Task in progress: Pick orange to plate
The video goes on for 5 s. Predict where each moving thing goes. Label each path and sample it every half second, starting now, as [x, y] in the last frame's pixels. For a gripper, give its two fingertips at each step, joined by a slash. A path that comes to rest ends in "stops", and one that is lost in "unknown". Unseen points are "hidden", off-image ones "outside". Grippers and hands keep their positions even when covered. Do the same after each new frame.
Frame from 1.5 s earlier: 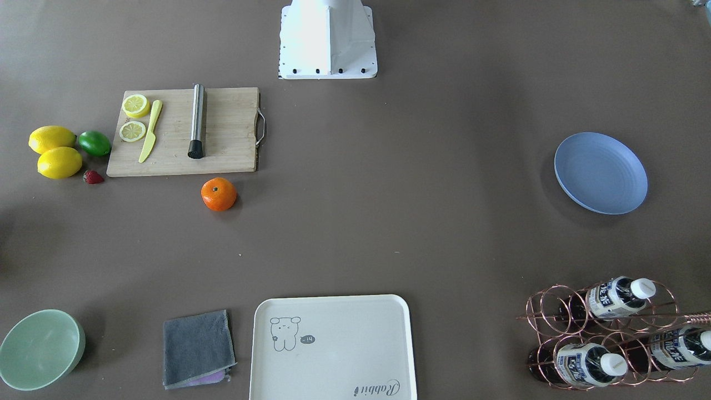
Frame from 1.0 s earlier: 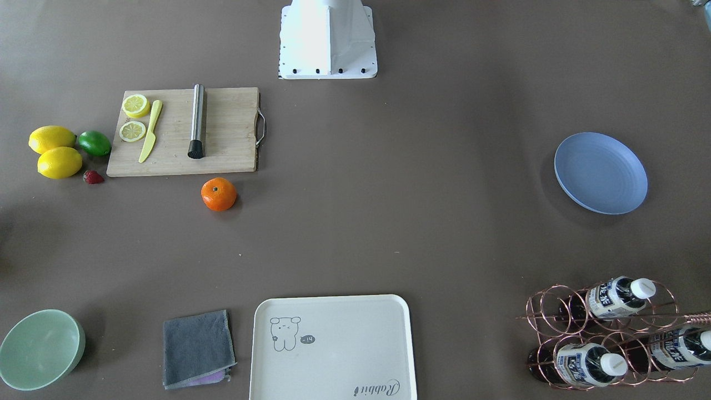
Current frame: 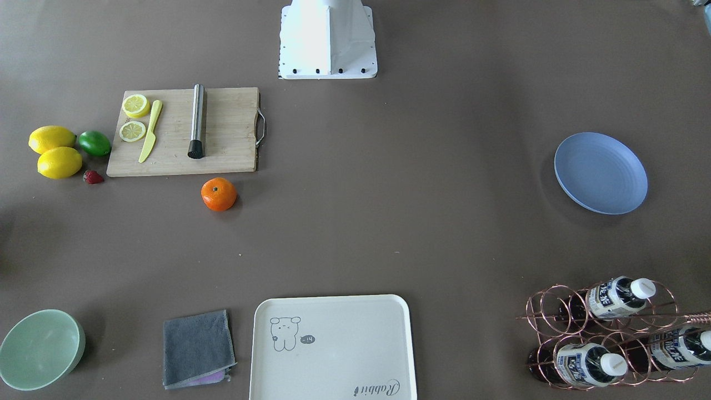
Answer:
robot's left gripper: outside outside outside outside outside/[707, 130] outside/[704, 131] outside/[702, 133] [706, 154]/[668, 151] [669, 169]/[637, 167] [657, 175]/[635, 173] [652, 180]/[632, 178]

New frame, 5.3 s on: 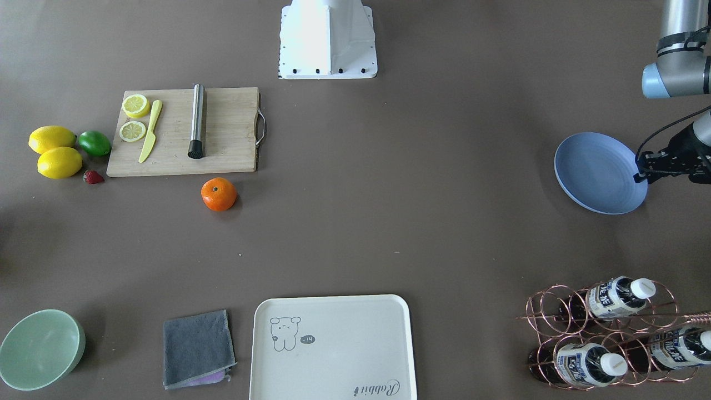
blue plate: [601, 173] [584, 172] [567, 171] [519, 171] [441, 174] [381, 173] [360, 165] [339, 157] [331, 153] stops
orange: [219, 194] [219, 194] [219, 194] [219, 194] [219, 194] [219, 194] [219, 194] [219, 194] [219, 194] [239, 187] [278, 171]
robot's left gripper: [648, 180]/[635, 179] [635, 177]/[633, 177] [616, 169]/[615, 169] [568, 162]/[567, 162] [481, 166]/[480, 166] [411, 159]/[409, 159] [377, 143]/[376, 143] [382, 141]/[367, 141] [391, 139]/[361, 139] [392, 140]/[362, 139] [405, 149]/[374, 150]
robot's right gripper: outside outside outside [67, 170]/[20, 182] [184, 174]/[140, 183] [221, 173]/[179, 181] [226, 178]/[185, 185] [231, 187]/[191, 193] [237, 191]/[199, 196] [235, 192]/[200, 196] [270, 183]/[238, 187]

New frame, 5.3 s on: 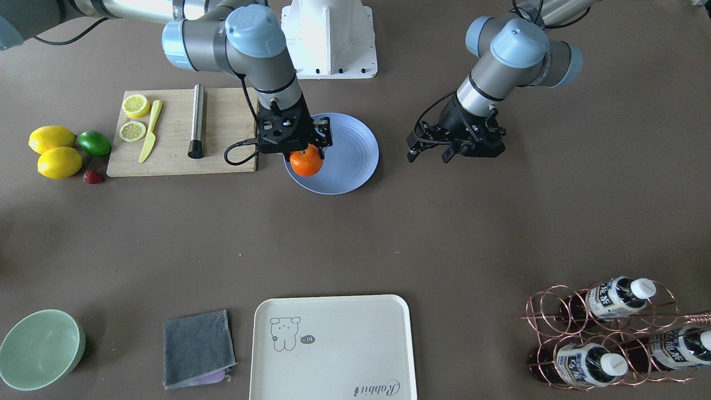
orange: [306, 160] [317, 152] [328, 144] stops
robot's left gripper: [441, 161]/[409, 160] [461, 165]/[429, 164] [461, 166]/[429, 165] [465, 169]/[433, 170] [529, 179]/[492, 184] [666, 169]/[619, 168] outside outside outside outside outside
robot's right gripper: [321, 159]/[290, 162] [343, 144]/[315, 146] [344, 144]/[315, 146] [349, 138]/[312, 141] [272, 154]/[230, 157] [123, 168]/[76, 178] outside outside outside outside outside

